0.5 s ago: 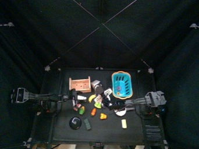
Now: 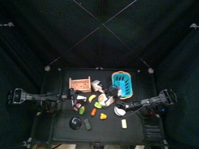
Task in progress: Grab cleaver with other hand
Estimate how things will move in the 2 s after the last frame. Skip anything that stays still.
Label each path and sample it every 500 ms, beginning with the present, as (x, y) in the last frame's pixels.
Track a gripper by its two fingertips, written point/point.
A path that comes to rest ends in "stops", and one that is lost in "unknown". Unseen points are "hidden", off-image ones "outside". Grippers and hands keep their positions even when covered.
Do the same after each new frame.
toy cleaver: (101, 91) (105, 97) (104, 101) stops
left gripper: (85, 93)/(85, 101) (86, 95)/(86, 102) (93, 97)/(92, 104) (99, 98)/(99, 104) (101, 100)/(100, 101)
right gripper: (103, 92)/(104, 91) (109, 97)/(109, 96) (107, 101)/(107, 100) stops

